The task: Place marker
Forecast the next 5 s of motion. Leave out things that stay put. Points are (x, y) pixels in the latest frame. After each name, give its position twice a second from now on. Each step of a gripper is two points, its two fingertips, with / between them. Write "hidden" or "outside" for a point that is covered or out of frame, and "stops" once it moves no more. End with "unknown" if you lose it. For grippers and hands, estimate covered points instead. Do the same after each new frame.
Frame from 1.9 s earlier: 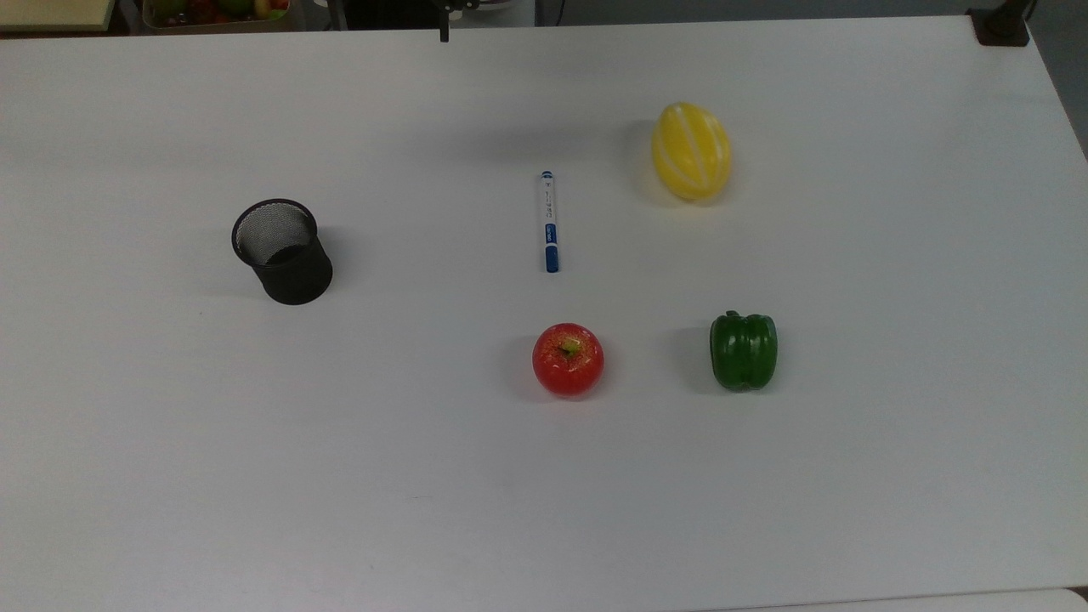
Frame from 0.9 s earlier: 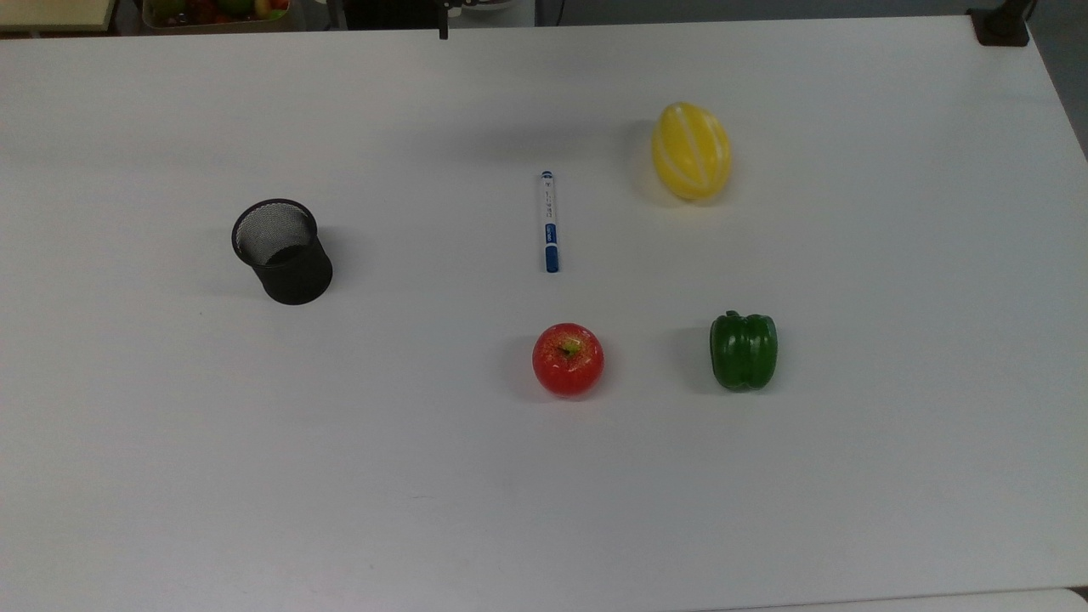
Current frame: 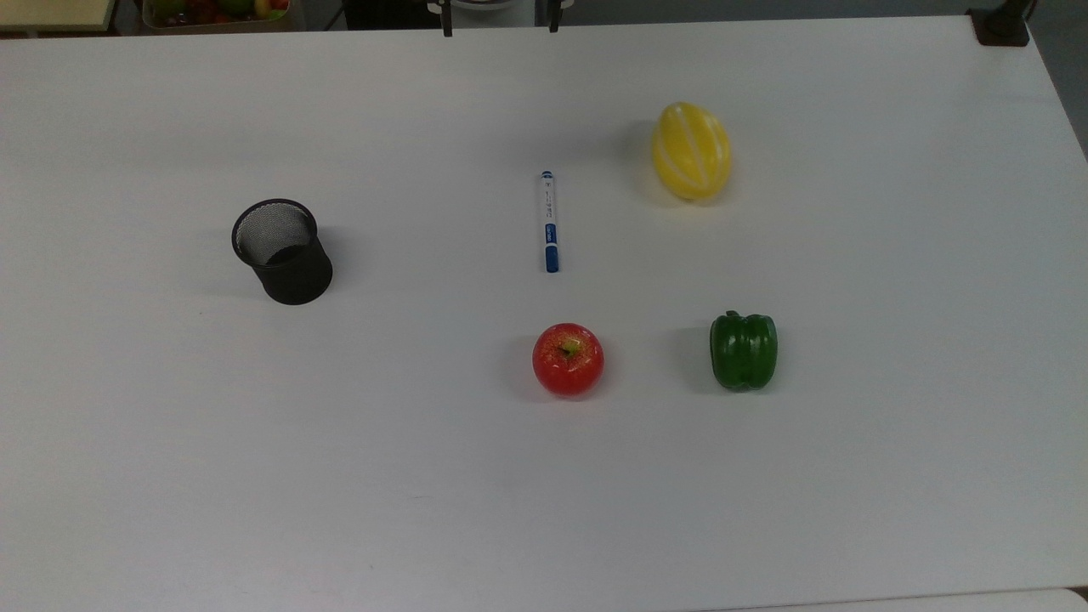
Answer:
blue and white marker: (549, 221) (549, 221) (549, 221) (549, 221) (549, 221) (549, 221) (549, 221) (547, 222) (544, 214) (533, 148) (519, 68)
gripper: (452, 29)/(549, 26) (468, 88)/(557, 83) (480, 147)/(562, 144) (511, 185)/(586, 180) (523, 216)/(593, 216) (521, 232)/(581, 232) (532, 236)/(565, 236) (541, 237)/(556, 237) (541, 234)/(554, 234) (525, 162)/(539, 163) (517, 83)/(534, 84)

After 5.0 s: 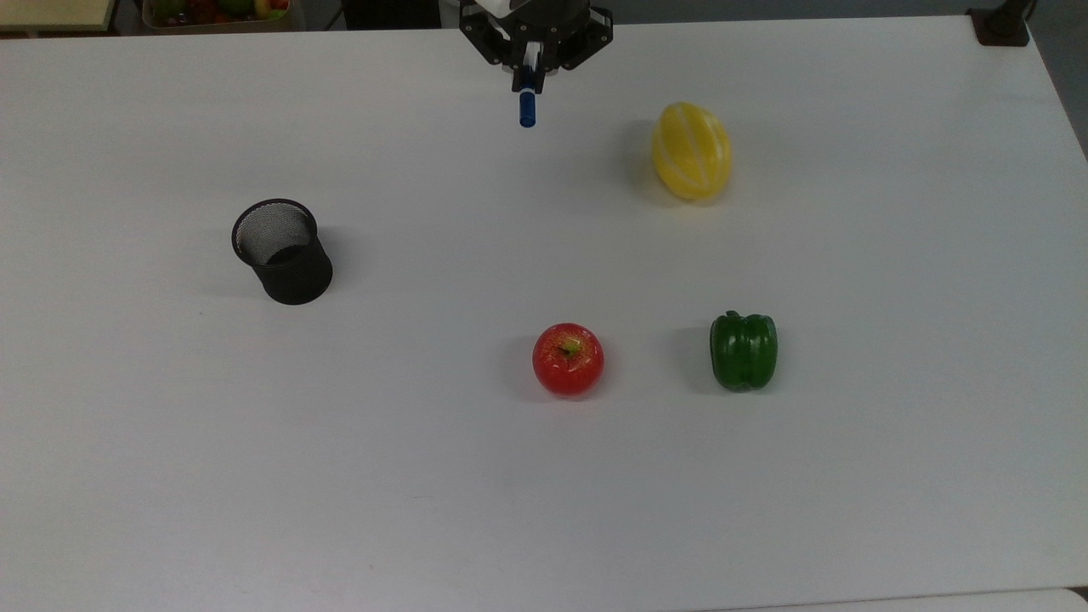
blue and white marker: (530, 68) (403, 65) (310, 72) (261, 104) (220, 149) (208, 189) (234, 219) (254, 231) (261, 235) (270, 244) (275, 250)
gripper: (519, 84)/(535, 85) (397, 84)/(413, 85) (279, 79)/(296, 81) (251, 116)/(268, 119) (200, 165)/(218, 168) (185, 201)/(202, 205) (217, 228)/(232, 232) (243, 239)/(257, 243) (243, 240)/(259, 244) (228, 234)/(274, 245) (214, 223)/(297, 242)

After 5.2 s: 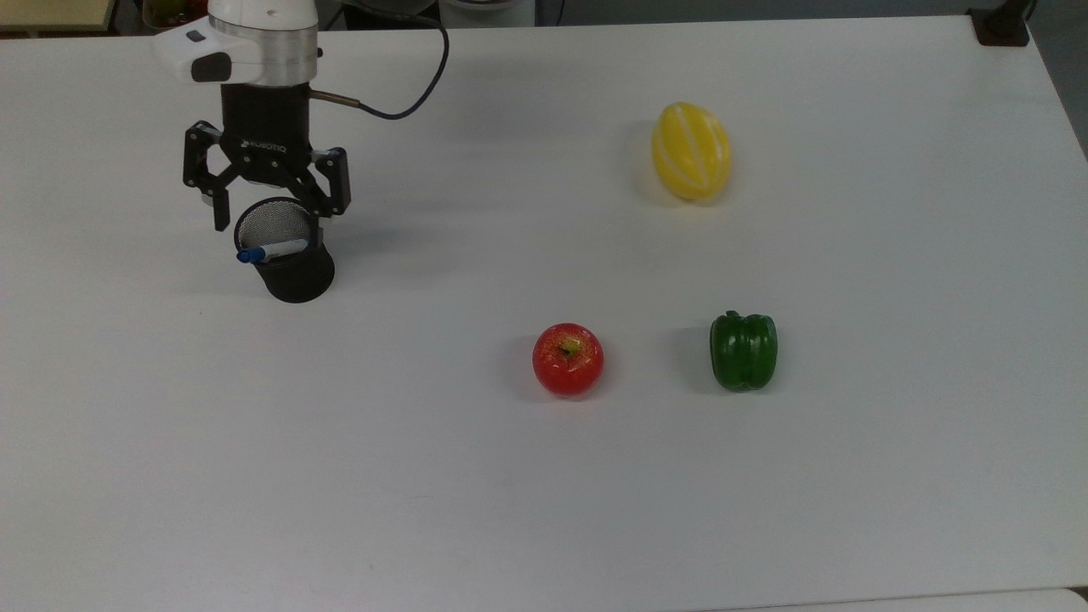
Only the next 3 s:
gripper: (228, 228)/(313, 245) (335, 232)/(426, 237) (442, 149)/(532, 147) (427, 8)/(523, 8) outside outside/(470, 2) outside

